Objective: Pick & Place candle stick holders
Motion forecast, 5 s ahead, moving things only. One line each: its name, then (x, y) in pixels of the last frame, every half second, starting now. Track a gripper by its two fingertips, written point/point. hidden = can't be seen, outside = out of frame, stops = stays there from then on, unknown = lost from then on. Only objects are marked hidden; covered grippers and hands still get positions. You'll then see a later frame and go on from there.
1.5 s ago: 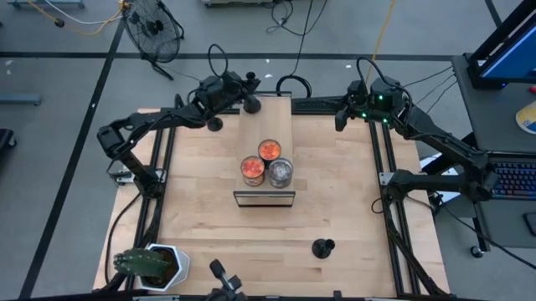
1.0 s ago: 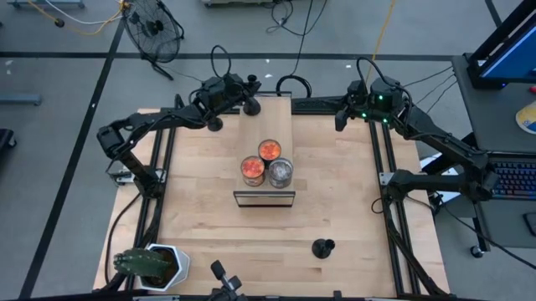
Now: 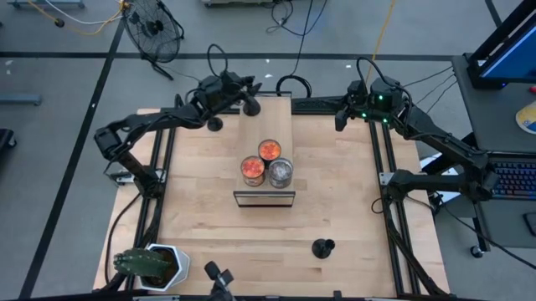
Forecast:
robot's left gripper: (255, 76)/(261, 83) (250, 70)/(257, 77) (228, 60)/(237, 67) (201, 74)/(211, 78) (207, 78)/(214, 81) (197, 88)/(209, 89) (200, 96)/(211, 96) (194, 102)/(206, 101) (196, 104)/(207, 104) (199, 109)/(206, 109) (205, 111)/(206, 111)

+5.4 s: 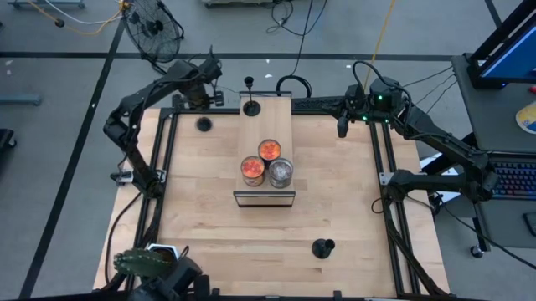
black candlestick holder: (204, 116) (197, 117) (198, 127) (210, 115) (240, 121) (258, 126) (271, 129) (278, 131) (279, 131) stops
robot's left gripper: (200, 111)/(201, 111) (192, 112)/(193, 112) (187, 122)/(187, 122) (191, 107)/(192, 107) (223, 113)/(224, 113) (249, 120)/(249, 120) (260, 125)/(260, 126) (262, 126)/(262, 126) (263, 125)/(263, 125) (265, 119)/(267, 121) (264, 115)/(267, 118)
robot's right gripper: (322, 106)/(322, 106) (320, 108)/(320, 108) (298, 118)/(298, 118) (275, 120)/(276, 114) (258, 124)/(259, 111) (254, 129)/(256, 114) (255, 130)/(259, 115) (259, 125)/(261, 117) (260, 121)/(261, 120) (264, 116)/(264, 115) (266, 113)/(266, 113)

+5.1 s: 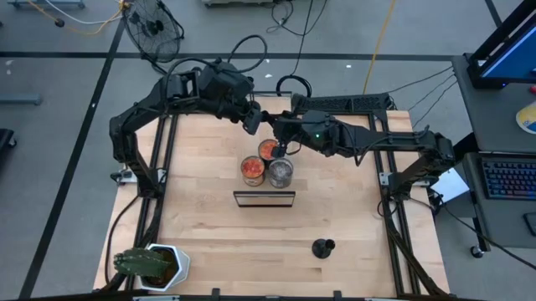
black candlestick holder: (281, 126) (282, 118) (285, 106) (288, 96) (287, 94) (281, 92) (278, 92) (277, 93) (277, 93) (274, 93) (272, 93)
robot's left gripper: (264, 115)/(267, 117) (246, 96)/(249, 99) (226, 96)/(230, 99) (231, 97)/(235, 101) (233, 100)/(236, 103) (223, 111)/(225, 115) (220, 116)/(222, 120) stops
robot's right gripper: (266, 113)/(266, 113) (270, 106)/(270, 106) (271, 81)/(271, 81) (277, 78)/(277, 77) (280, 78)/(280, 77) (274, 78)/(274, 77) (266, 75)/(266, 75) (267, 78)/(267, 77) stops

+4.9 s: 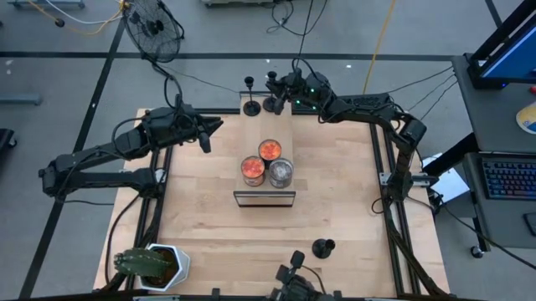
robot's left gripper: (221, 117)/(223, 121) (221, 117)/(223, 121) (221, 118)/(223, 121) (221, 118)/(223, 121) (221, 119)/(223, 122) (221, 119)/(223, 123) (220, 121)/(223, 124) (228, 140)/(229, 145) (219, 156)/(218, 160) (219, 167)/(219, 172) (219, 170)/(219, 175)
robot's right gripper: (266, 82)/(267, 80) (267, 81)/(267, 80) (267, 84)/(267, 83) (267, 86)/(268, 85) (266, 92)/(270, 86) (279, 96)/(284, 87) (304, 111)/(308, 103) (320, 150)/(321, 144) (329, 195)/(329, 190) (330, 223)/(331, 217) (335, 238)/(336, 235)

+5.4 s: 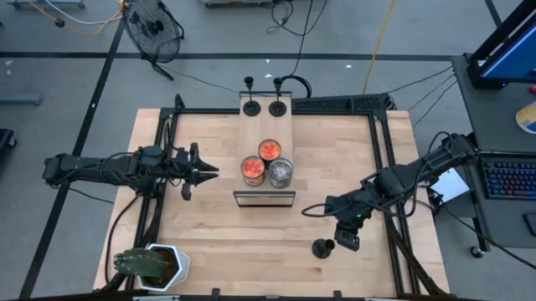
robot's right gripper: (335, 240)/(335, 237) (334, 240)/(335, 237) (334, 239)/(335, 234) (331, 241)/(333, 232) (333, 242)/(336, 233) (330, 242)/(333, 232) (331, 246)/(334, 237) (329, 253)/(332, 245) stops

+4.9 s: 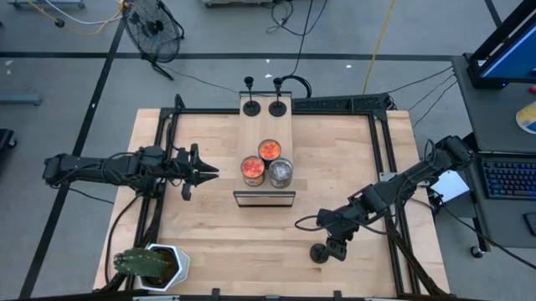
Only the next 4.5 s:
black candlestick holder: (322, 252) (322, 252) (322, 252) (322, 252) (322, 252) (321, 252) (321, 250) (319, 246) (331, 221) (337, 165)
robot's right gripper: (326, 252)/(329, 245) (327, 250)/(328, 247) (326, 249)/(328, 245) (327, 246)/(327, 244) (327, 246)/(327, 244) (328, 244)/(329, 243) (326, 245)/(328, 241) (326, 238)/(326, 237) (345, 219)/(345, 219) (353, 160)/(354, 160)

